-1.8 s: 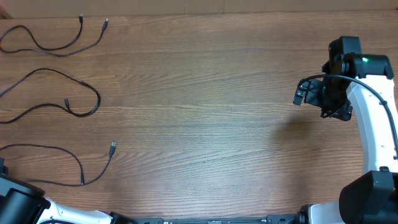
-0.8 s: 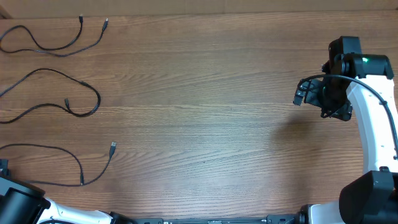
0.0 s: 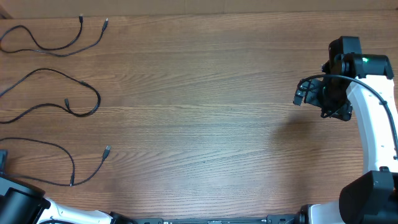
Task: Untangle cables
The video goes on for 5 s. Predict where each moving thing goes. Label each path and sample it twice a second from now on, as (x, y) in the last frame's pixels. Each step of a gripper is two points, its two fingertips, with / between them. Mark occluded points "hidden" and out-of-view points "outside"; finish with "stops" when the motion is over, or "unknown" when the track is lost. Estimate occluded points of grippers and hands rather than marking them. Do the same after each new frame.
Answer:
robot's left gripper: outside outside (114, 99)/(121, 76) (133, 127)/(162, 115) (122, 167)/(158, 159) (124, 160)/(160, 153) (133, 136)/(165, 145) (125, 135)/(159, 148) (119, 122)/(154, 134) (108, 129)/(141, 131) (98, 133)/(132, 130)

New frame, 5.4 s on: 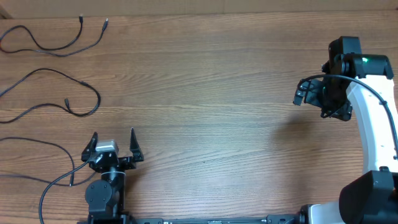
robot's right gripper: (297, 103)/(329, 113) (297, 103)/(329, 113) (297, 103)/(329, 113) (300, 100)/(333, 112) (309, 82)/(344, 95) (302, 96)/(338, 101) (290, 121)/(323, 119) (287, 123)/(320, 119) (282, 127)/(315, 122) stops

